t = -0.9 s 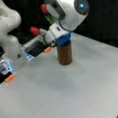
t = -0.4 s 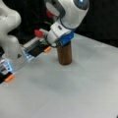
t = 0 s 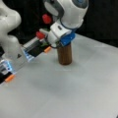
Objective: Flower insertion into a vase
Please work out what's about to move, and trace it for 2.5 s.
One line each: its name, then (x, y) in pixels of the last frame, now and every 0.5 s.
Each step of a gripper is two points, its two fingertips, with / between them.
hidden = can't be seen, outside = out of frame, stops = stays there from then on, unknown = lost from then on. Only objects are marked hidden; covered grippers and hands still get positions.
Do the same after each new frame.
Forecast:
red flowers with green stem: (52, 36) (52, 40) (51, 39) (51, 39) (51, 39) hidden
gripper: (58, 40)/(66, 34) (59, 40)/(71, 32) (61, 40)/(73, 33) (60, 43)/(74, 36) (58, 49)/(72, 41) (55, 54)/(70, 45)

